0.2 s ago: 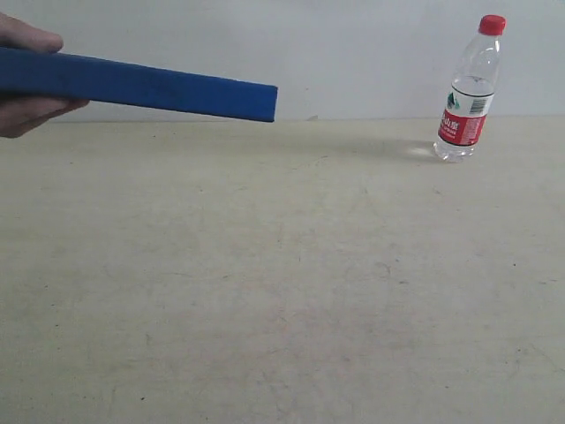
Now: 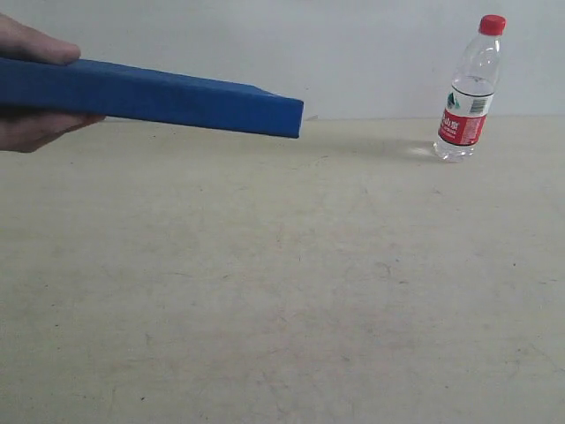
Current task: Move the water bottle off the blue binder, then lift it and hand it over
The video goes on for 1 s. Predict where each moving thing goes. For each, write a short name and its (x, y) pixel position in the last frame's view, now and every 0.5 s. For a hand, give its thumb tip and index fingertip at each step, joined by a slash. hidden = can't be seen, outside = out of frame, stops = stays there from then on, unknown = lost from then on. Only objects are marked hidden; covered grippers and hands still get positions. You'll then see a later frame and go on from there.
blue binder: (148, 98) (139, 136) (148, 123)
human hand: (77, 53)/(103, 117) (77, 95)/(97, 157) (87, 97)/(121, 146)

